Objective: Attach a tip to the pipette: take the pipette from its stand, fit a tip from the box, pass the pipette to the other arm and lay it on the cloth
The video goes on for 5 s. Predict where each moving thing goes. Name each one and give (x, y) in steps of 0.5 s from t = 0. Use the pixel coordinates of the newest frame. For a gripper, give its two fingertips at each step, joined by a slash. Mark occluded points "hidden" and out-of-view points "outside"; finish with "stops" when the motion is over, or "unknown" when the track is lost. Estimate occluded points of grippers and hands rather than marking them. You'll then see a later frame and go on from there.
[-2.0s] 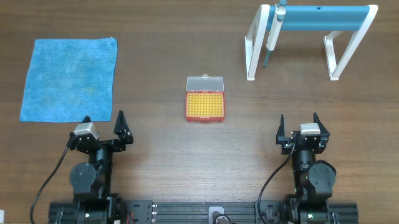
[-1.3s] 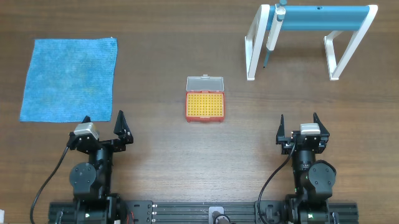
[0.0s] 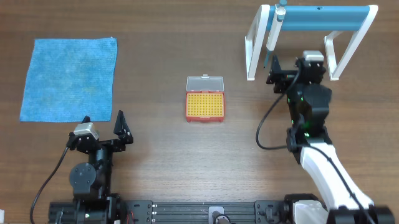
white and blue pipette: (275, 30) (275, 29) (278, 29) (282, 28) (287, 28) (289, 27) (226, 72) (207, 80) (204, 83) stops
robot's right gripper: (274, 53)/(304, 53) (267, 33)/(296, 33) (266, 34)/(295, 33) (267, 33)/(296, 32) (278, 33)/(281, 33) (280, 33)/(283, 33) (212, 67)/(216, 65) (199, 81)/(202, 79) (196, 85)/(199, 82) stops

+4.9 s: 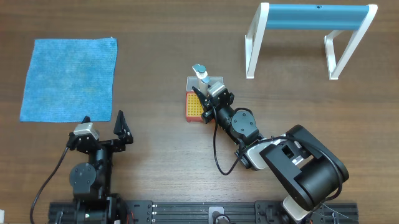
white and blue pipette: (203, 84) (205, 83) (207, 82) (213, 87) (222, 95) (221, 96) (215, 98) (210, 100) (204, 101) (200, 103) (200, 104)
yellow pipette tip: hidden hidden hidden hidden hidden (225, 146) (220, 150) (215, 154) (211, 157) (209, 161) (209, 163)
robot's left gripper: (88, 114)/(119, 109) (88, 114)/(119, 109) (88, 114)/(119, 109) (88, 114)/(119, 109) (88, 114)/(119, 109) (88, 114)/(119, 109) (126, 115)/(132, 111) (147, 108)/(147, 104) (188, 73)/(190, 82) (203, 82)/(201, 100) (202, 83)/(201, 94)
robot's right gripper: (196, 86)/(199, 84) (196, 86)/(199, 84) (197, 86)/(200, 84) (197, 80)/(200, 77) (221, 120)/(225, 117) (213, 103)/(216, 100) (211, 112)/(214, 110) (207, 113)/(209, 111) (196, 109)/(198, 107) (191, 119)/(192, 117) (189, 124)/(190, 122)

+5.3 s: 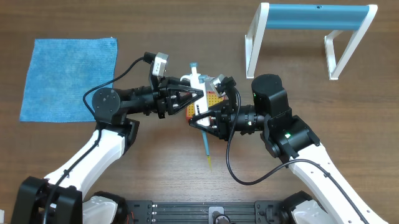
white and blue pipette: (200, 105) (200, 106) (177, 109) (122, 110) (70, 109) (56, 92) (54, 63) (65, 62) (70, 65) (67, 68) (65, 69)
yellow pipette tip: (209, 163) (209, 163) (194, 158) (151, 155) (109, 158) hidden hidden hidden hidden hidden hidden
robot's left gripper: (205, 87)/(205, 90) (209, 88)/(209, 90) (171, 79)/(173, 78) (114, 80)/(118, 76) (60, 113)/(67, 110) (43, 54)/(49, 53) (45, 40)/(52, 40) (72, 43)/(77, 44) (68, 51)/(74, 51) (58, 54)/(84, 54) (36, 29)/(70, 28)
robot's right gripper: (190, 121)/(192, 120) (185, 130)/(196, 115) (212, 104)/(234, 95) (222, 96)/(246, 89) (222, 95)/(246, 89) (222, 93)/(246, 90) (216, 97)/(240, 93) (215, 94)/(238, 90) (215, 93)/(238, 90) (215, 93)/(238, 91) (232, 82)/(263, 74)

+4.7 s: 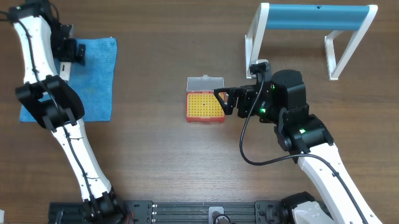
robot's left gripper: (54, 58)/(82, 57) (30, 9)/(68, 5) (64, 18)/(112, 20) (64, 130)/(109, 131) (75, 137)/(116, 138) (72, 91)/(111, 92) (96, 113)/(126, 110) stops
robot's right gripper: (216, 91)/(240, 88) (251, 101)/(287, 90) (265, 138)/(302, 125) (267, 151)/(300, 143) (268, 156)/(300, 147) (268, 156)/(300, 148) (268, 156)/(300, 148) (268, 156)/(300, 148) (270, 144)/(304, 137) (279, 115)/(313, 114) (281, 115)/(315, 114)

